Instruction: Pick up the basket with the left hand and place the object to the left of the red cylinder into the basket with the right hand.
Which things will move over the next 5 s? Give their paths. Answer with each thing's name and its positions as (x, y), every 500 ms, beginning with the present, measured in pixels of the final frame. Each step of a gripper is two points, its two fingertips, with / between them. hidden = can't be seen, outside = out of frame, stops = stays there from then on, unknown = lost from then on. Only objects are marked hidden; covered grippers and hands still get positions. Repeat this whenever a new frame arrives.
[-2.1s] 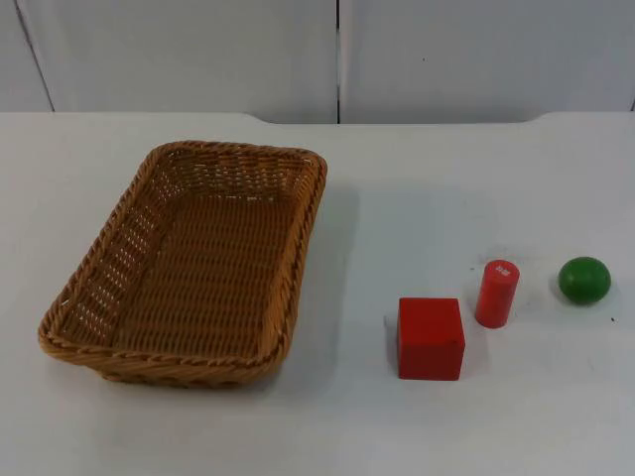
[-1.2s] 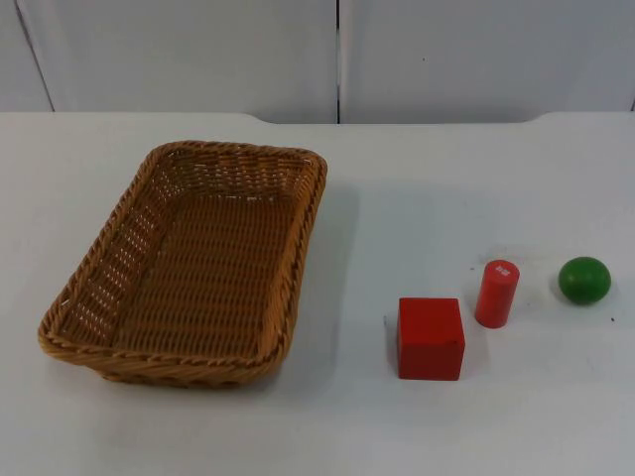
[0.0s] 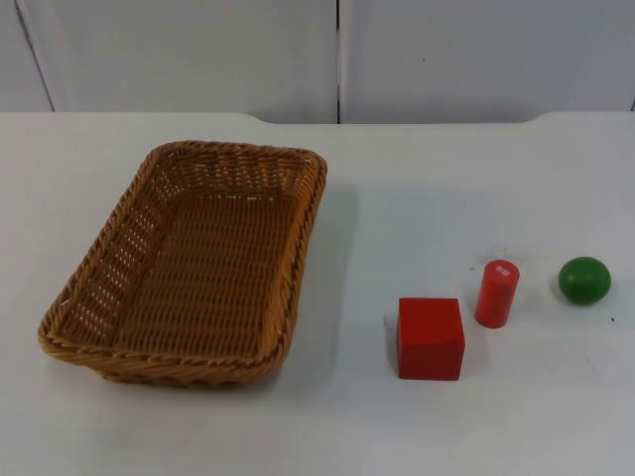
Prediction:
robot's left gripper: outside outside outside outside outside outside outside (85, 82)/(174, 69) (80, 153)/(166, 146) (75, 185)/(157, 174) (86, 218)/(160, 205)

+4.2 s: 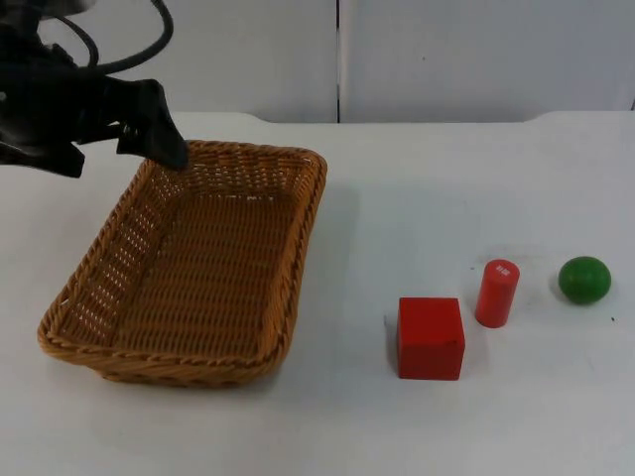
brown wicker basket: (192, 265) (192, 265) (192, 265) (192, 265) (192, 265) (189, 265) (181, 264) (185, 256) (199, 226) (191, 224) (154, 245)
robot's left gripper: (91, 165)/(174, 159) (64, 203)/(143, 191) (96, 221)/(167, 207) (87, 252)/(160, 246) (88, 258)/(163, 255) (98, 257)/(151, 255) (128, 255)/(138, 253) (130, 248)/(139, 246) (151, 192)/(162, 189) (113, 205)/(126, 201) (61, 216)/(76, 212)

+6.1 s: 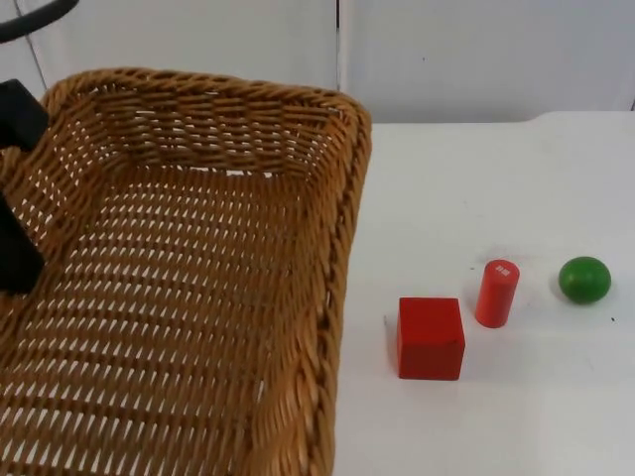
brown wicker basket: (129, 315) (81, 319) stops
robot's left gripper: (10, 283)/(26, 279) outside stops
robot's right gripper: outside outside outside outside outside outside outside outside (522, 168)/(561, 98) (488, 257)/(504, 184) (453, 324)/(452, 251)

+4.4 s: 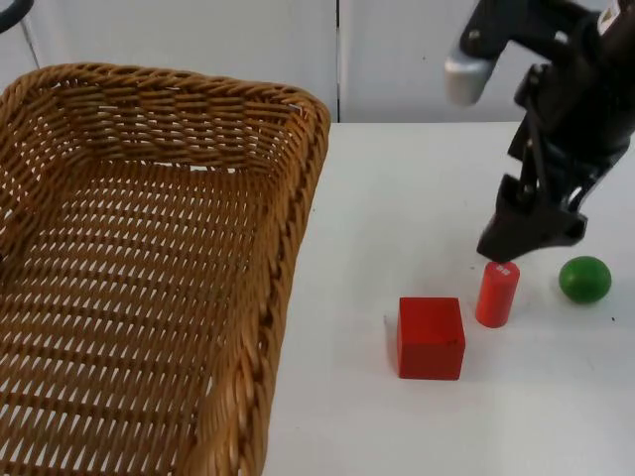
red cube: (431, 338) (431, 338) (431, 338) (431, 338) (431, 338) (432, 322) (431, 235) (485, 139) (516, 105) (525, 75) (446, 59)
robot's right gripper: (495, 247)/(515, 174) (457, 311)/(458, 237) (441, 357)/(439, 284) (420, 377)/(420, 306) (422, 379)/(421, 313) (423, 363)/(422, 324) (422, 266)/(422, 224) (474, 177)/(473, 130) (525, 124)/(521, 74) (530, 117)/(527, 68) (474, 107)/(474, 54)

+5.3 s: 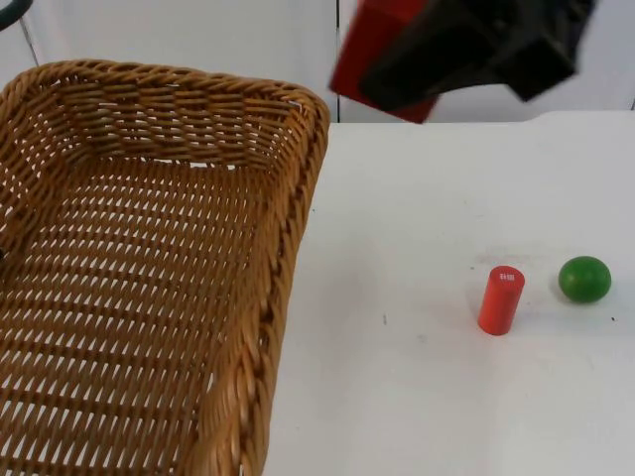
brown wicker basket: (81, 315) (81, 315) (81, 314) (83, 311) (82, 319) (83, 319) (84, 316) (87, 314) (93, 305) (107, 293) (135, 278)
red cube: (398, 50) (183, 69) (146, 136) (139, 151) (143, 188) (143, 188) (145, 186) (147, 183) (152, 177) (162, 171) (181, 168)
robot's left gripper: outside outside outside outside outside outside outside outside outside outside/(2, 247) (14, 205)/(27, 201)
robot's right gripper: (380, 78)/(392, 22) (149, 106)/(182, 63) (120, 171)/(152, 125) (109, 178)/(145, 135) (96, 186)/(153, 122) (144, 12)/outside outside outside (613, 53)/outside outside outside

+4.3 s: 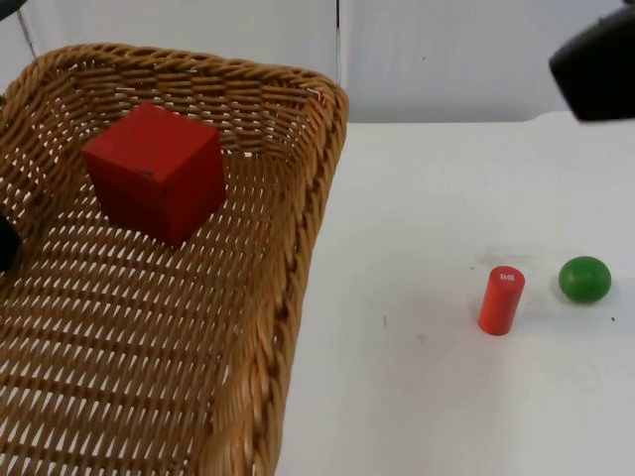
brown wicker basket: (96, 298) (124, 284) (152, 269) (173, 252) (184, 233) (185, 234) (177, 257) (177, 262) stops
red cube: (155, 173) (174, 169) (193, 166) (208, 164) (218, 164) (218, 177) (211, 201) (213, 208) stops
robot's left gripper: outside outside/(8, 223) (52, 225)/(64, 220) (115, 242)/(126, 238) (154, 214)/(163, 211) (122, 227)/(130, 224) (127, 254)/(134, 251) (128, 253)/(136, 250) (112, 256)/(166, 232) (88, 218)/(149, 194) (82, 224)/(144, 199)
robot's right gripper: (627, 22)/outside outside outside outside outside outside outside outside stops

